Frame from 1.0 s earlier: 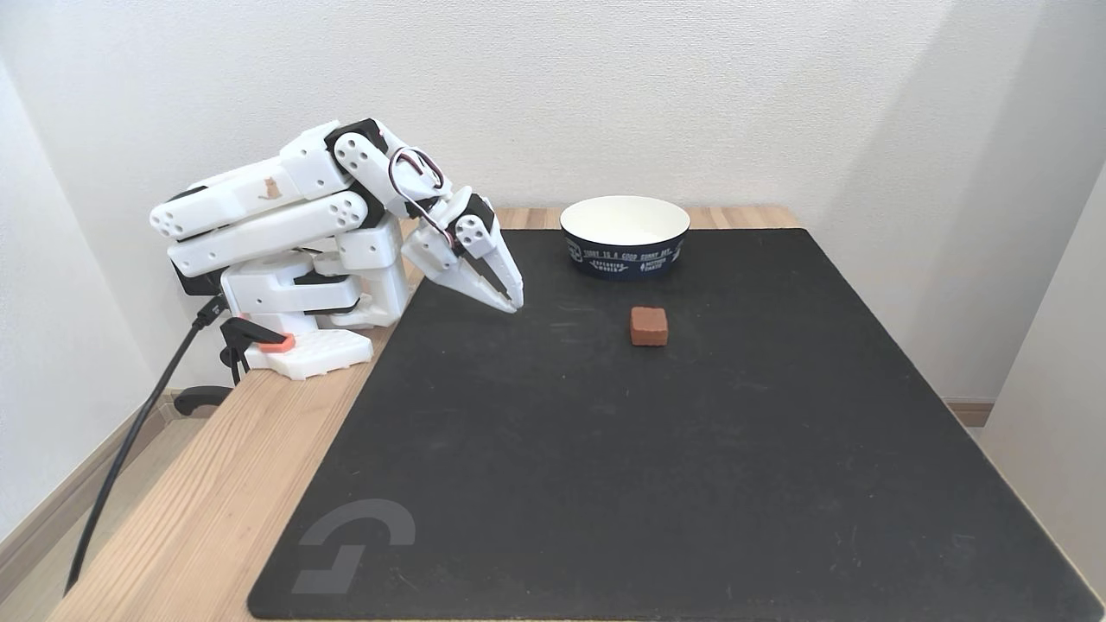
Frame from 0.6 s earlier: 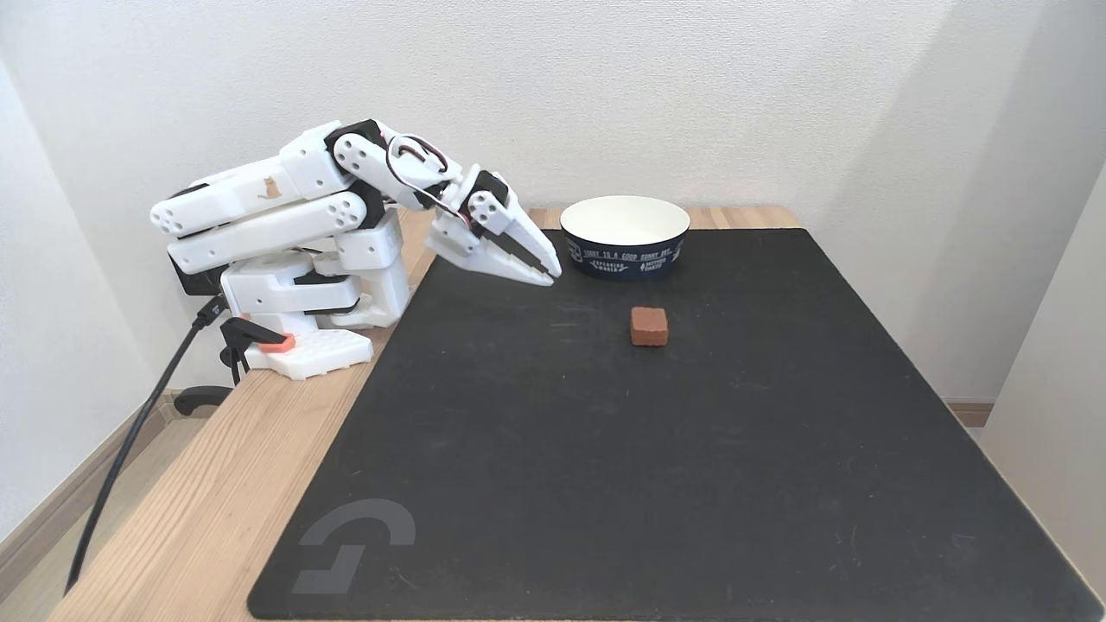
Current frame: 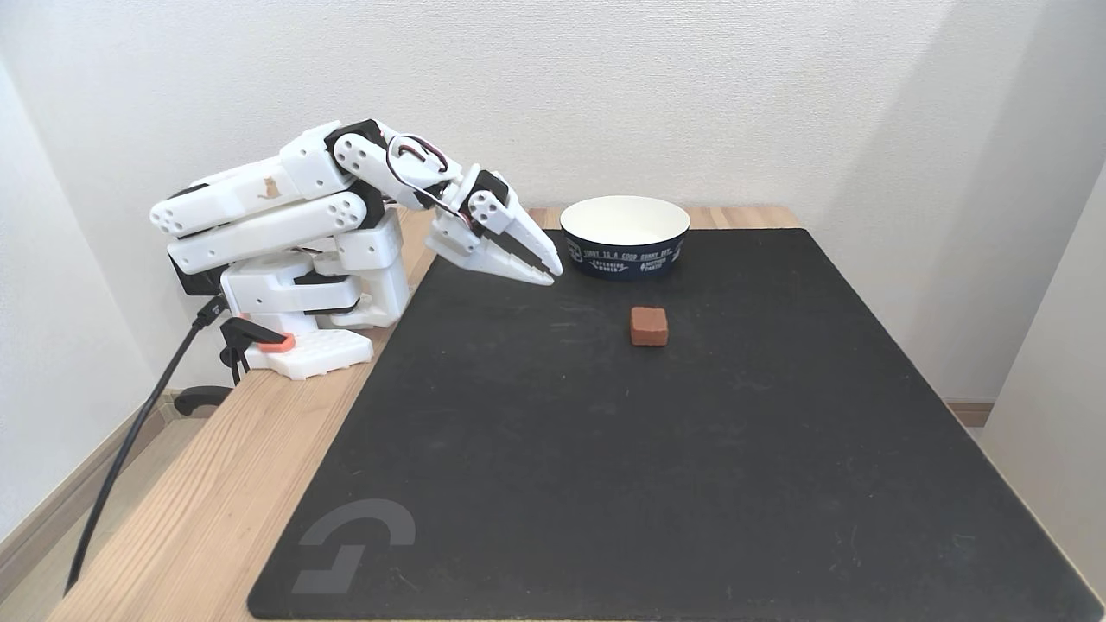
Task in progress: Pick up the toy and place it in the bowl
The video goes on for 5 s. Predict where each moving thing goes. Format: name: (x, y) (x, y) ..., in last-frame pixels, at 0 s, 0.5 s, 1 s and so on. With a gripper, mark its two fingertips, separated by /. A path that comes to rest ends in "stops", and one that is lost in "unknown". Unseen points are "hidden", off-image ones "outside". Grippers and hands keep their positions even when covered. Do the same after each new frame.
small brown block: (648, 327) (648, 327) (648, 327) (648, 327) (648, 327) (648, 327) (648, 327) (650, 327) (656, 326) (662, 283) (663, 213)
white robot gripper: (551, 283)/(560, 273) (551, 283)/(576, 258) (551, 284)/(593, 227) (543, 271)/(592, 193) (547, 246)/(609, 171) (569, 274)/(660, 246) (613, 303)/(711, 300) (622, 339)/(710, 342) (634, 331)/(695, 333) (642, 288)/(682, 285) (643, 222)/(680, 210)

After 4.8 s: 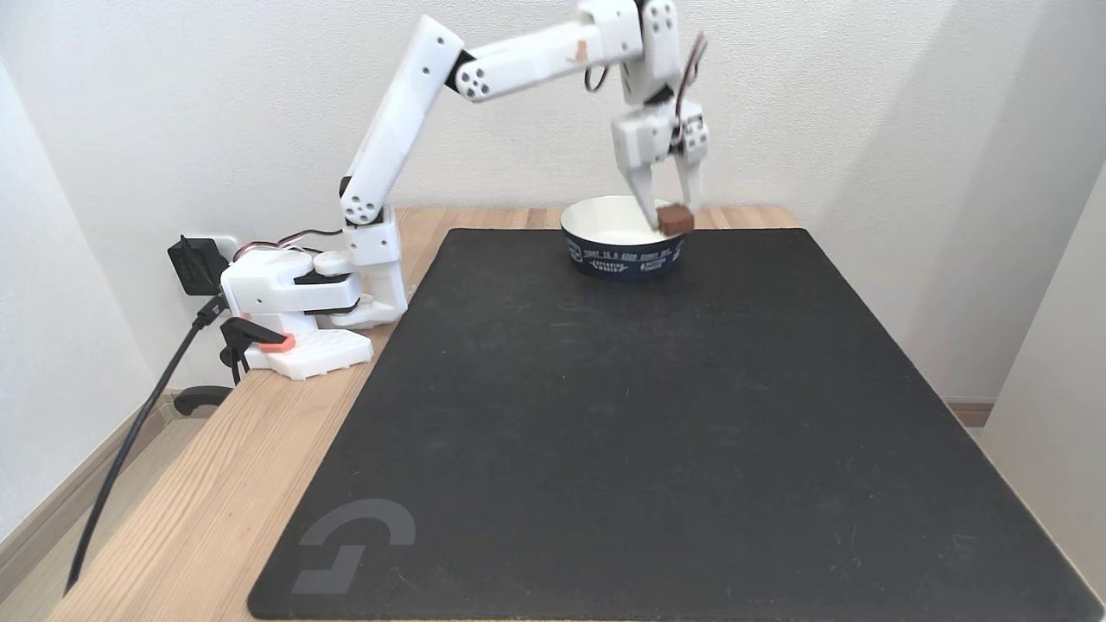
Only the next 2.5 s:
small brown block: (676, 219) (645, 202) (638, 229) (633, 251) stops
white robot gripper: (655, 228)/(695, 216) (626, 213)/(657, 200) (650, 189)/(694, 162) (642, 188)/(689, 157) (534, 267)/(545, 262) (532, 287)/(541, 278)

